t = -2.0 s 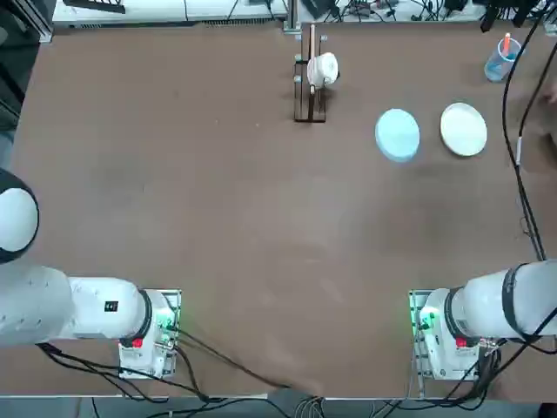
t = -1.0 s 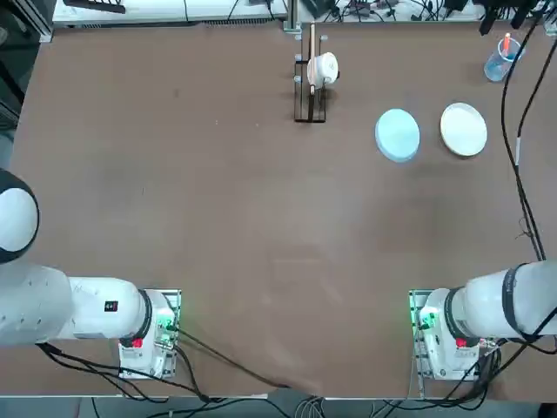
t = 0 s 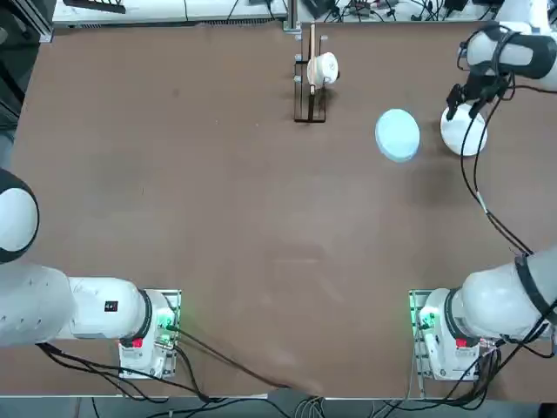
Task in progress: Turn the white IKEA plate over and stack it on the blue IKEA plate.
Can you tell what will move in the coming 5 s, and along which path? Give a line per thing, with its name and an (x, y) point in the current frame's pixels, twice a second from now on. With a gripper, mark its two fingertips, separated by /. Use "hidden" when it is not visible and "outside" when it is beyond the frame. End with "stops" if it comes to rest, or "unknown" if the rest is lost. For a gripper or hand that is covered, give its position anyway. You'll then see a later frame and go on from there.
white plate: (463, 129) (463, 129) (463, 129) (464, 129) (466, 129) (469, 132) (470, 129) (471, 115) (444, 102) (409, 90) (384, 89)
right gripper: (448, 118)/(472, 117) (443, 129)/(465, 127) (440, 138)/(459, 135) (440, 141)/(455, 138) (442, 142)/(452, 140) (445, 141)/(450, 140) (447, 135)/(451, 134) (451, 115)/(455, 115) (434, 94)/(437, 95) (409, 71)/(412, 75) (395, 68)/(397, 72)

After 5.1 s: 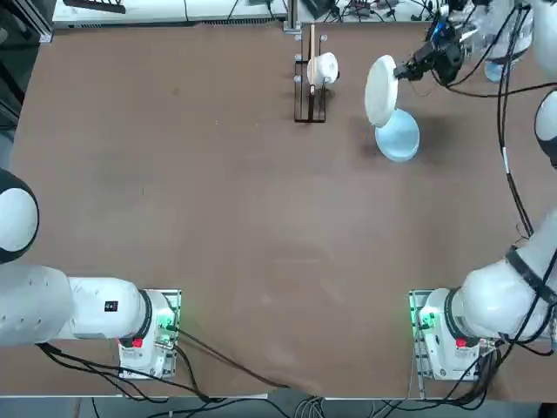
white plate: (381, 91) (381, 99) (384, 108) (387, 118) (389, 124) (391, 127) (393, 129) (394, 130) (397, 132) (398, 132) (417, 133)
light blue plate: (397, 135) (397, 135) (397, 135) (397, 135) (397, 135) (397, 135) (397, 135) (397, 135) (397, 135) (397, 135) (408, 133)
right gripper: (393, 71)/(396, 76) (400, 85)/(402, 89) (404, 98)/(406, 101) (408, 111)/(409, 114) (410, 119)/(410, 122) (411, 122)/(412, 125) (412, 124)/(413, 128) (414, 126)/(415, 129) (418, 126)/(419, 130) (417, 124)/(419, 129) (438, 116)/(441, 123)

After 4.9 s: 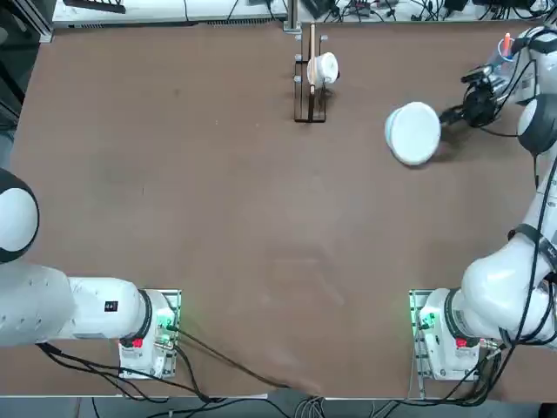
right gripper: (436, 118)/(440, 124) (443, 112)/(447, 119) (436, 109)/(441, 117) (440, 95)/(445, 105) (451, 73)/(455, 85) (465, 37)/(463, 48) (476, 9)/(479, 14) (471, 24)/(490, 16) (440, 77)/(460, 69) (422, 103)/(439, 96) (419, 114)/(431, 107)

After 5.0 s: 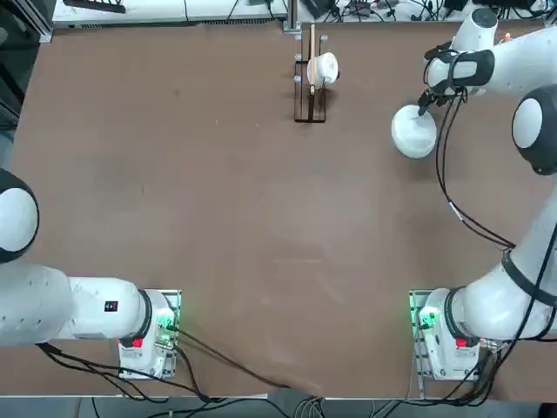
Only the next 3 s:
right gripper: (419, 114)/(431, 107) (419, 116)/(430, 109) (422, 98)/(442, 91) (447, 72)/(471, 67) (474, 41)/(504, 36) (487, 27)/(519, 21) (486, 27)/(519, 22)

